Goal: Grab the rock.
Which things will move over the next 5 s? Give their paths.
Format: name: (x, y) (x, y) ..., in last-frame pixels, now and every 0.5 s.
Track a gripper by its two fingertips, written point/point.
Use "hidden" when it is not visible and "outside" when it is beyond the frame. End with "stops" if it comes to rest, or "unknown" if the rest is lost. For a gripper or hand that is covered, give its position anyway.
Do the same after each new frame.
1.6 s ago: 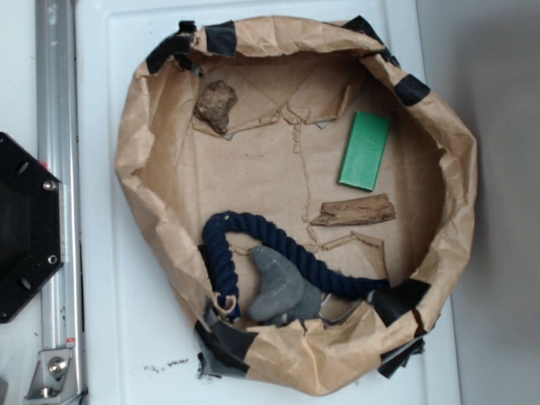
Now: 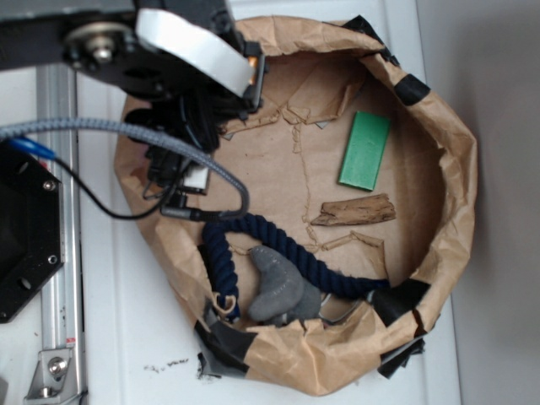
robot's right gripper: (218, 51)/(206, 145) (231, 61)/(221, 146) (228, 84)/(212, 160) (214, 52)/(200, 125) (215, 65)/(201, 137) (242, 91)/(231, 156) (245, 102)/(238, 145) (237, 114)/(231, 159) (249, 143)/(250, 202) (269, 130)/(281, 188) (249, 117)/(272, 172)

